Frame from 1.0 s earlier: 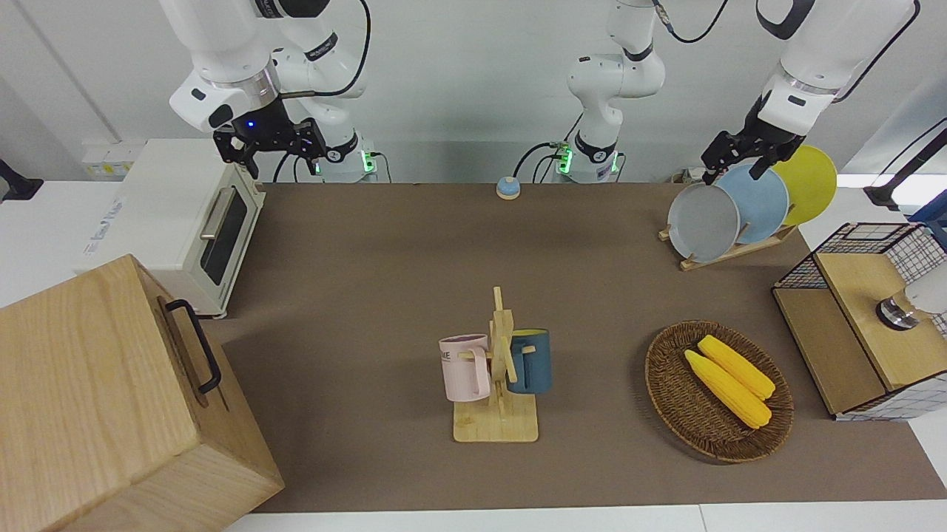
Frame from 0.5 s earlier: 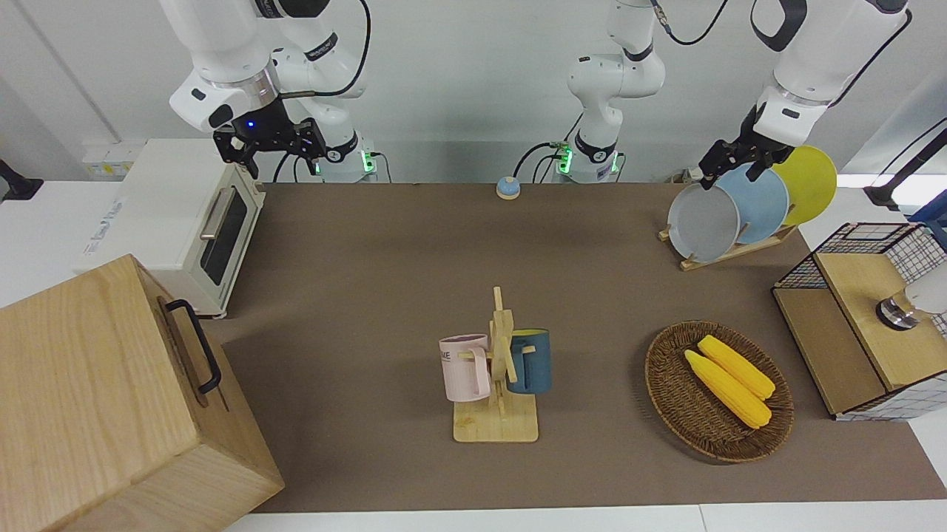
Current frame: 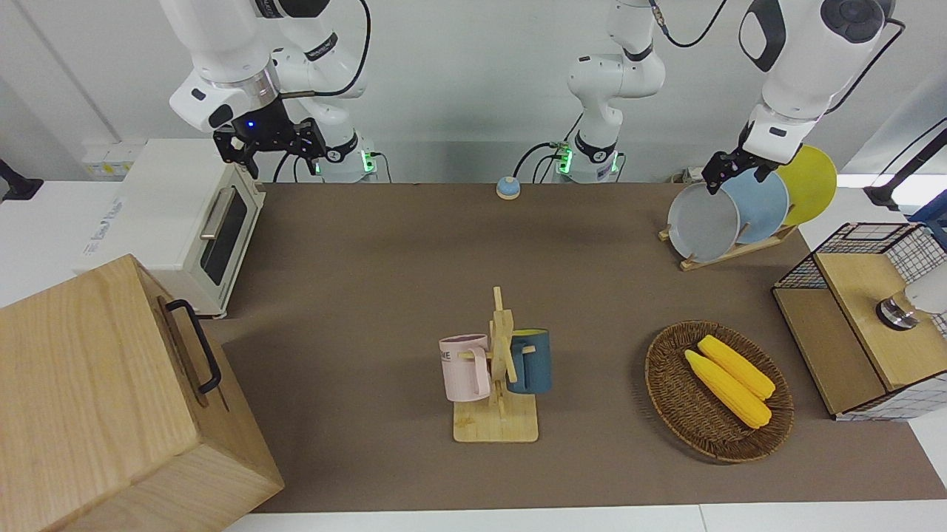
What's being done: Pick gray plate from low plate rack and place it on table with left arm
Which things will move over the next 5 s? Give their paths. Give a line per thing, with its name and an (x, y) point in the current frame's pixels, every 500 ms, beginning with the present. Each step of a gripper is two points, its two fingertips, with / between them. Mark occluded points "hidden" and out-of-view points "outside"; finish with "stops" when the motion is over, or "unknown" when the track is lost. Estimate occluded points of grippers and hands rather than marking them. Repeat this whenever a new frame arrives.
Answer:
gray plate: (703, 222) (703, 222) (703, 222) (703, 222) (703, 222) (707, 220) (714, 209) (682, 215) (643, 224) (616, 238) (607, 244)
right gripper: (712, 194)/(759, 182) (719, 196)/(766, 182) (715, 198)/(753, 186) (711, 200)/(738, 191) (709, 200)/(721, 196) (712, 198)/(719, 195) (714, 186)/(722, 185) (689, 193)/(695, 193) (659, 203)/(665, 204) (636, 217)/(640, 220) (621, 225)/(624, 228)

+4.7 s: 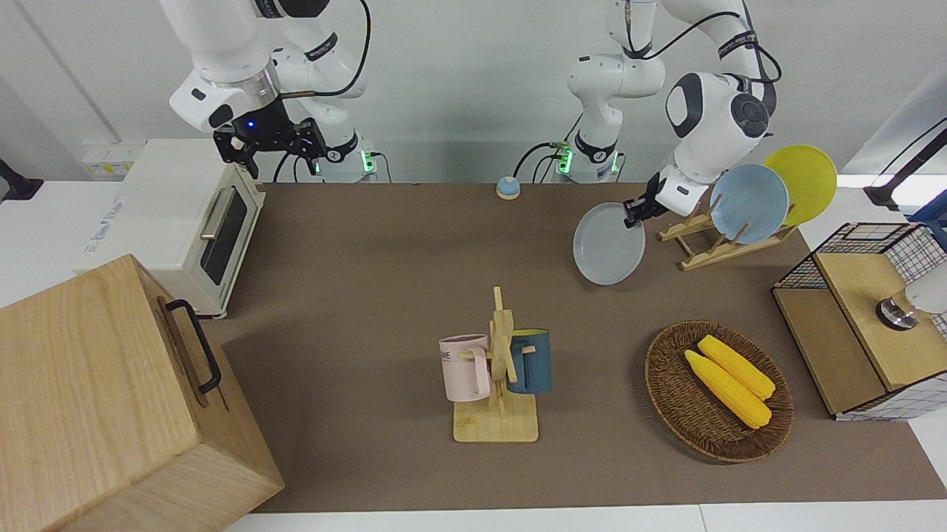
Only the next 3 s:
right gripper: (626, 223)/(629, 226) (616, 226)/(619, 229) (618, 228)/(624, 226) (623, 228)/(634, 222) (654, 216)/(694, 207) (686, 191)/(730, 185) (706, 176)/(752, 171)

